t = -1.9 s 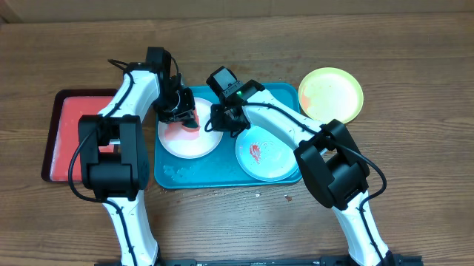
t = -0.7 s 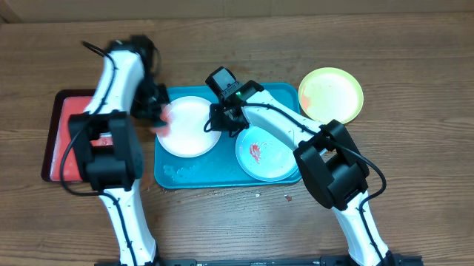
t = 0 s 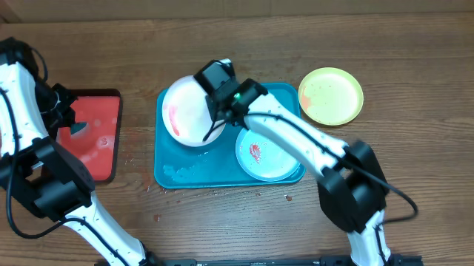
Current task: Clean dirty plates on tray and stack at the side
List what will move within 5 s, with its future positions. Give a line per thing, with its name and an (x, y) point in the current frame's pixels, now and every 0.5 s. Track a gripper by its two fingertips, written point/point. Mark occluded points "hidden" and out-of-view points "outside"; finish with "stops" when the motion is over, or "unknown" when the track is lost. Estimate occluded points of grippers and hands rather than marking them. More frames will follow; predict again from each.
white plate: (194, 111) (195, 99) (196, 88) (217, 80) (280, 80) (336, 89) (331, 95) stops
light blue plate: (269, 149) (269, 149) (269, 149) (269, 149) (269, 149) (269, 149) (269, 149) (269, 149) (269, 149) (267, 149) (256, 143)
pink and dark green sponge: (73, 123) (76, 127) (80, 130) (82, 132) (83, 131) (83, 130) (83, 130) (83, 130) (84, 130) (90, 129) (103, 121)
robot's left gripper: (72, 126)/(73, 125) (82, 134)/(82, 133) (83, 133)/(83, 133) (85, 133)/(85, 133) (86, 131)/(86, 130) (86, 130)/(86, 130) (86, 130)/(86, 130) (86, 131)/(86, 130) (88, 130)/(88, 130) (91, 128)/(91, 128) (96, 126)/(96, 126)
robot's right gripper: (227, 100)/(227, 100) (214, 78)/(214, 78) (209, 78)/(209, 78) (238, 85)/(239, 85) (349, 83)/(350, 83) (357, 99)/(367, 106) (315, 96)/(335, 104) (276, 131)/(298, 121) (282, 133)/(300, 125) (288, 140)/(295, 137) (288, 141)/(291, 141)

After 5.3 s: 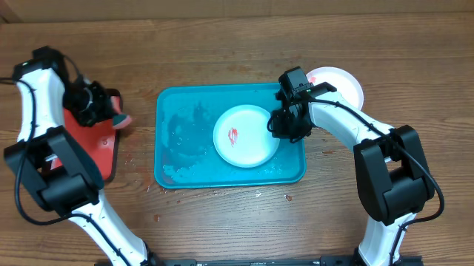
light blue plate: (246, 136) (224, 133) (221, 132) (221, 131) (221, 131) (221, 130) (220, 129) (220, 128) (219, 129) stops
pink and dark green sponge: (118, 113) (180, 106) (209, 116) (217, 128) (207, 132) (200, 130) (201, 128) (201, 126) (187, 124) (173, 123) (159, 121)
robot's left gripper: (118, 114)/(119, 114) (187, 107)/(187, 106) (214, 114)/(214, 113) (218, 133)/(219, 132) (200, 133)/(200, 133) (216, 122)/(216, 122) (225, 135)/(225, 135) (200, 125)/(200, 125) (227, 124)/(227, 124) (199, 133)/(199, 133) (157, 120)/(157, 120)
robot's right gripper: (277, 134)/(277, 134) (250, 135)/(259, 136) (253, 135)/(253, 135) (253, 134)/(253, 134) (253, 134)/(253, 134) (253, 134)/(253, 134) (253, 134)/(253, 134) (253, 134)/(253, 134) (254, 133)/(254, 133) (253, 133)/(254, 133) (250, 135)/(250, 135)

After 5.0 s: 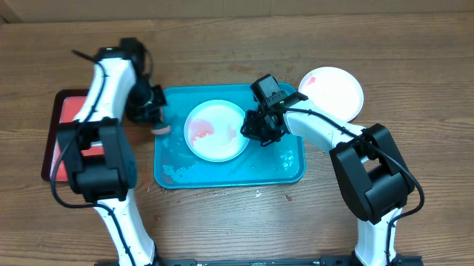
light blue plate: (216, 131) (216, 131) (216, 131) (216, 131) (216, 131) (212, 113) (175, 75) (177, 88) (199, 62) (296, 67) (337, 88)
pink and dark green sponge: (159, 121) (106, 135) (75, 143) (77, 143) stops
robot's left gripper: (157, 120)/(157, 120) (105, 130)/(105, 130) (75, 144)/(75, 144) (79, 143)/(86, 135) (78, 133)/(85, 126) (57, 129)/(83, 101) stops
robot's right gripper: (250, 135)/(250, 135) (250, 135)/(250, 135) (250, 135)/(250, 135) (250, 135)/(250, 135) (250, 134)/(250, 134) (243, 100)/(243, 100) (201, 68)/(201, 68) (198, 77)/(198, 77) (228, 59)/(228, 59) (334, 74)/(334, 74) (364, 94)/(371, 98)

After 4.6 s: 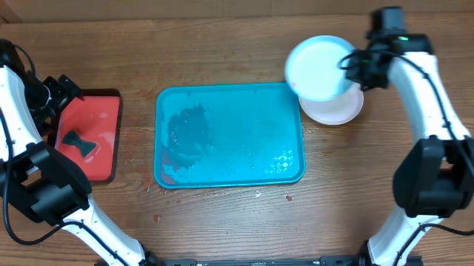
light blue plate: (321, 68) (336, 89) (331, 94) stops
robot's right gripper: (357, 78)/(357, 78) (358, 92)/(370, 99) (336, 95)/(366, 112) (306, 128)/(342, 134) (303, 133)/(339, 140) (301, 127)/(336, 130) (312, 152)/(345, 144) (317, 154)/(350, 143) (331, 153)/(366, 145) (340, 150)/(377, 146) (341, 150)/(378, 146)

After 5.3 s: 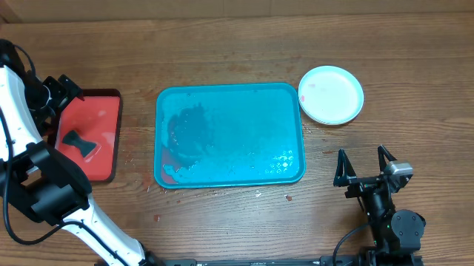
robot's left gripper: (58, 129)/(83, 100) (58, 128)/(84, 100) (63, 118)/(90, 91) (98, 121)/(139, 107) (98, 152)/(143, 144) (115, 147)/(159, 147) (116, 152)/(158, 150) (116, 159)/(156, 154) stops

